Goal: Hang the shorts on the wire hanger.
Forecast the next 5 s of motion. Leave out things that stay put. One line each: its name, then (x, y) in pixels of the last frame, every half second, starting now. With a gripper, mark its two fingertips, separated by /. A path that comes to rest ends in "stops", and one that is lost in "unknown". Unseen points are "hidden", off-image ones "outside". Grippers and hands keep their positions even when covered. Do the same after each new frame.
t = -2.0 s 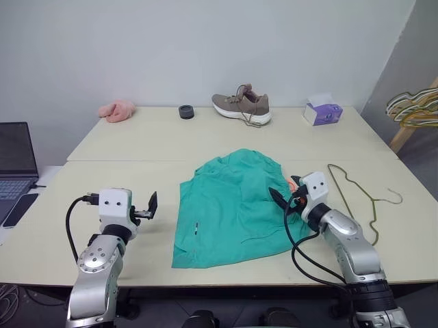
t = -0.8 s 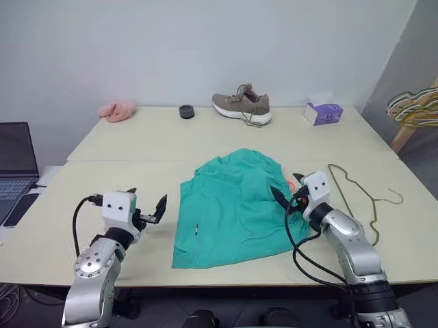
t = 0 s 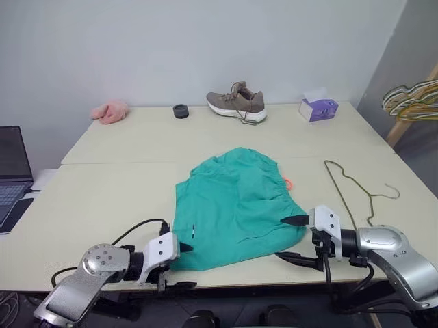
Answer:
teal shorts: (233, 210) (235, 209) (226, 188) (218, 168) (204, 133) (195, 61) (198, 146) (204, 202) (205, 229) (205, 236) (198, 238)
olive green wire hanger: (358, 197) (358, 197) (352, 195) (345, 192) (337, 189) (320, 179) (328, 184) (340, 191) (345, 194) (345, 194) (336, 191)
left gripper: (194, 249)/(198, 284) (201, 248)/(201, 263) (187, 205)/(188, 216) (173, 162)/(174, 168) (151, 98)/(153, 101) (108, 10)/(109, 14) (132, 156)/(133, 159) (144, 247)/(144, 251) (154, 281)/(156, 298) (174, 242)/(182, 277) (199, 196)/(209, 227)
right gripper: (279, 221)/(274, 254) (286, 223)/(283, 257) (276, 188)/(274, 211) (267, 153)/(265, 165) (253, 105)/(252, 107) (255, 8)/(255, 12) (253, 150)/(252, 154) (263, 224)/(262, 229) (264, 252)/(271, 272) (278, 214)/(282, 246) (326, 175)/(305, 188)

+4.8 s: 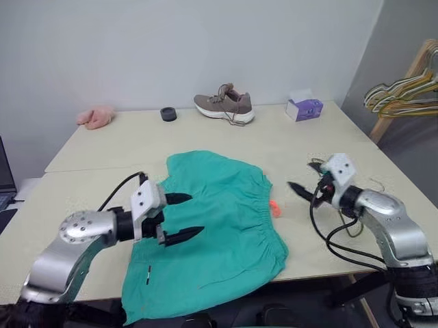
teal shorts: (205, 236) (188, 242) (188, 242) (189, 242) (189, 242) (187, 242) stops
olive green wire hanger: (345, 194) (322, 185) (323, 186) (324, 186) (315, 176) (273, 167) (233, 181) (225, 182) (227, 185) (233, 192) (239, 197)
left gripper: (193, 197)/(205, 228) (209, 194)/(215, 226) (210, 194)/(216, 227) (210, 195)/(216, 227) (199, 181)/(210, 209) (185, 168)/(198, 188) (191, 193)/(198, 215) (192, 210)/(195, 221) (192, 217)/(192, 220) stops
right gripper: (307, 163)/(287, 182) (353, 193)/(333, 196) (343, 200)/(329, 203) (336, 205)/(329, 208) (332, 194)/(330, 197) (303, 173)/(302, 175) (268, 168)/(268, 171) (264, 168)/(264, 171) (262, 169)/(261, 178) (273, 177)/(275, 203) (272, 194)/(274, 212)

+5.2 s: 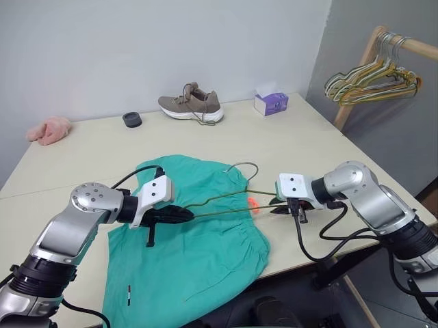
olive green wire hanger: (241, 198) (243, 203) (274, 201) (300, 203) (299, 205) (297, 206) (285, 208) (269, 196) (246, 182) (230, 196) (223, 203)
left gripper: (194, 215)/(194, 217) (196, 206)/(198, 219) (174, 186)/(185, 208) (164, 188)/(176, 209) (164, 188)/(175, 211) (164, 189)/(173, 212) (163, 191)/(173, 214) (163, 193)/(174, 216) (160, 173)/(174, 194) (181, 178)/(188, 208) (192, 193)/(191, 214)
right gripper: (268, 204)/(270, 212) (273, 212)/(273, 216) (302, 223)/(301, 226) (320, 236)/(319, 238) (314, 238)/(313, 241) (308, 241)/(307, 244) (297, 246)/(296, 248) (275, 230)/(274, 233) (268, 212)/(267, 215) (264, 209)/(263, 212) (259, 207)/(258, 211)

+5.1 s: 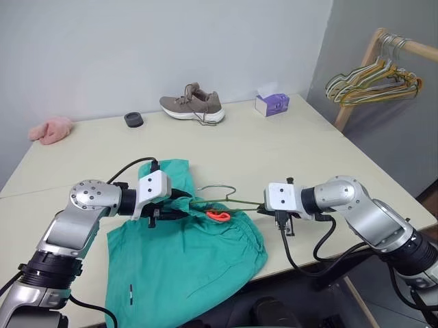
teal shorts: (181, 248) (180, 249) (178, 247) (177, 245) (178, 245) (181, 244) (194, 240) (201, 238) (203, 238) (199, 241) (200, 243)
olive green wire hanger: (222, 204) (220, 204) (225, 195) (225, 185) (224, 184) (223, 183) (223, 179) (222, 177) (221, 175) (220, 172) (220, 181)
left gripper: (193, 196)/(191, 215) (187, 212)/(188, 215) (186, 201)/(187, 204) (186, 192)/(187, 194) (186, 192)/(187, 195) (185, 193)/(186, 196) (183, 193)/(184, 196) (180, 193)/(181, 196) (178, 189)/(179, 192) (176, 184)/(177, 187) (176, 197)/(176, 200)
right gripper: (257, 207)/(257, 211) (259, 207)/(260, 214) (280, 207)/(281, 234) (273, 219)/(269, 247) (261, 224)/(254, 244) (254, 225)/(245, 238) (265, 210)/(261, 215) (270, 205)/(269, 207) (274, 204)/(272, 207) (267, 208)/(266, 210) (271, 206)/(270, 209)

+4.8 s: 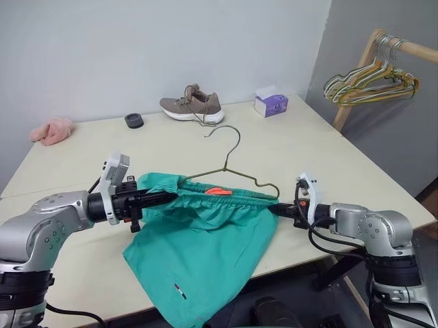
teal shorts: (199, 243) (201, 243) (201, 244) (194, 242) (195, 237) (197, 235) (198, 234) (201, 234) (204, 234) stops
olive green wire hanger: (221, 179) (218, 185) (208, 190) (194, 188) (195, 178) (198, 174) (201, 173) (202, 173) (200, 182) (198, 191) (198, 199)
left gripper: (178, 194)/(178, 197) (172, 201)/(172, 204) (166, 204)/(166, 207) (159, 200)/(159, 203) (161, 192)/(161, 194) (164, 189)/(164, 191) (166, 188)/(166, 191) (167, 188)/(167, 191) (164, 197)/(164, 199) (161, 205)/(161, 208) (156, 211)/(156, 214)
right gripper: (269, 206)/(268, 208) (274, 207)/(273, 210) (282, 216)/(281, 219) (283, 216)/(282, 219) (265, 196)/(254, 207) (261, 183)/(246, 197) (259, 181)/(244, 195) (252, 186)/(239, 197) (259, 192)/(252, 198) (266, 197)/(265, 199) (264, 200)/(262, 203)

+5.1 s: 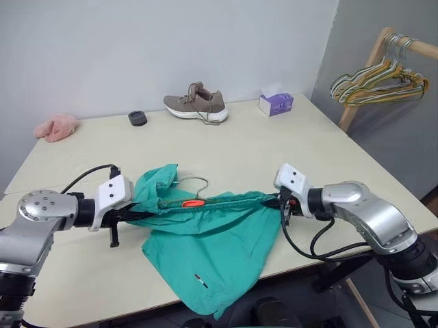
teal shorts: (207, 235) (212, 236) (212, 236) (212, 236) (213, 233) (220, 232) (223, 232) stops
olive green wire hanger: (198, 201) (205, 203) (210, 201) (211, 201) (218, 194) (227, 187) (228, 192) (224, 198) stops
left gripper: (155, 213)/(155, 215) (168, 213)/(168, 215) (173, 211)/(173, 213) (175, 209)/(175, 212) (162, 174)/(168, 188) (141, 165)/(152, 176) (160, 175)/(170, 186) (180, 187)/(189, 199) (193, 197)/(196, 201) stops
right gripper: (264, 200)/(261, 204) (245, 186)/(241, 208) (245, 193)/(240, 211) (242, 204)/(240, 207) (247, 203)/(245, 206) (259, 197)/(257, 200) (261, 198)/(258, 204) (258, 199)/(254, 210) (260, 202)/(255, 214) (268, 211)/(264, 220) (260, 210)/(257, 218)

